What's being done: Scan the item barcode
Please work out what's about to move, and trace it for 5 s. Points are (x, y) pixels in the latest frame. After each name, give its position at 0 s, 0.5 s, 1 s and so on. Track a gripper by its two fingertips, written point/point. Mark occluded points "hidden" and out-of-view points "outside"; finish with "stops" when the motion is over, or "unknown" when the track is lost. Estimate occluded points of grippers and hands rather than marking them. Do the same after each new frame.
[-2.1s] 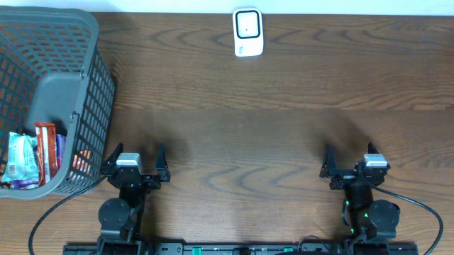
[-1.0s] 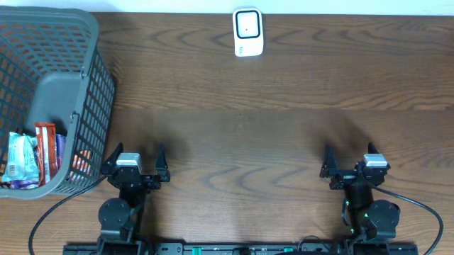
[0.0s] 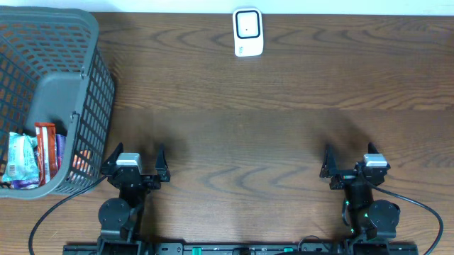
robot's left gripper: (123, 145)/(161, 146) (123, 145)/(161, 146) (124, 145)/(161, 145) (150, 149)/(162, 141) (132, 126)/(143, 140) (100, 95)/(139, 84) outside/(1, 31) outside/(0, 91) (26, 152)/(56, 129) (30, 157)/(58, 135) (48, 150)/(61, 140)

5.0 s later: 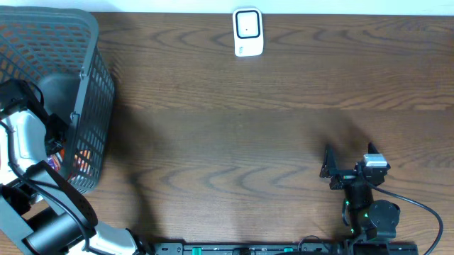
red snack bar: (52, 149) (54, 149) (45, 121) (45, 83) (193, 58) (272, 90) (279, 103) (286, 117) stops
purple and pink packet: (43, 161) (44, 160) (50, 145) (52, 143) (52, 143) (52, 143) hidden hidden (52, 143) (52, 143) (52, 108)
robot's left gripper: (48, 150)/(61, 140) (57, 151)/(59, 149) (30, 105)/(31, 104) (5, 42)/(7, 40) (209, 54)/(210, 54) (280, 86)/(282, 86) (276, 79)/(297, 74) (83, 25)/(105, 9) (22, 124)/(38, 99) (52, 133)/(74, 115) (62, 135)/(64, 134)

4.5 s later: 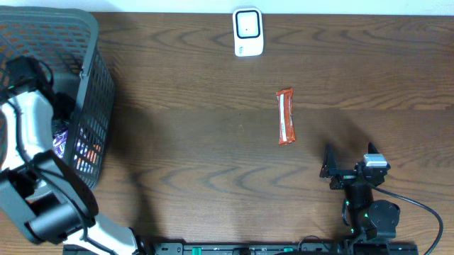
purple and pink packet: (52, 143) (52, 108) (51, 73) (123, 67) (247, 94) (270, 105) (250, 110) (229, 107) (228, 107) (247, 108) (252, 108)
robot's left gripper: (52, 133)/(74, 115) (62, 135)/(64, 134) (14, 61)/(17, 59) (151, 48)/(154, 48) (255, 91)/(258, 90) (275, 100)/(277, 99) (234, 103)/(250, 96) (183, 74)/(216, 71) (186, 107)/(217, 105) (229, 123)/(258, 125) (216, 112)/(246, 112)

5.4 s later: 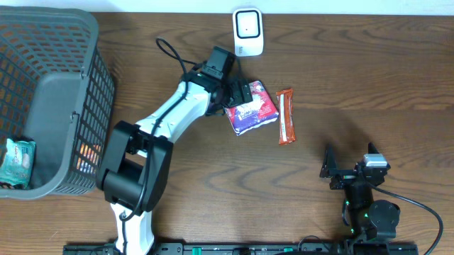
purple and pink packet: (252, 108) (254, 109) (248, 124) (252, 122) stops
robot's left gripper: (221, 105)/(249, 96) (232, 112)/(246, 109) (231, 124)/(233, 124) (236, 117)/(242, 118) (233, 100)/(257, 99) (117, 20)/(158, 10) outside/(13, 69) (43, 146)/(72, 121) (63, 169)/(92, 145) (73, 169)/(96, 151) (85, 155)/(86, 154)

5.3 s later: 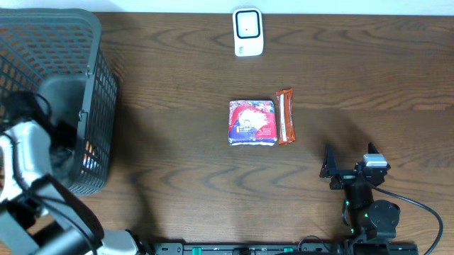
small orange packet: (88, 156) (84, 154) (83, 154) (83, 154) (67, 127) (41, 83) (53, 46) (169, 58) (196, 84) stops
robot's left gripper: (68, 147)/(69, 146) outside (45, 145)/(68, 115) (71, 161)/(94, 135) (81, 147)/(82, 145) (24, 48)/(24, 47) (21, 9)/(22, 9) (201, 18)/(202, 17) (220, 40)/(233, 38) (171, 39)/(194, 35) (185, 60)/(206, 57)

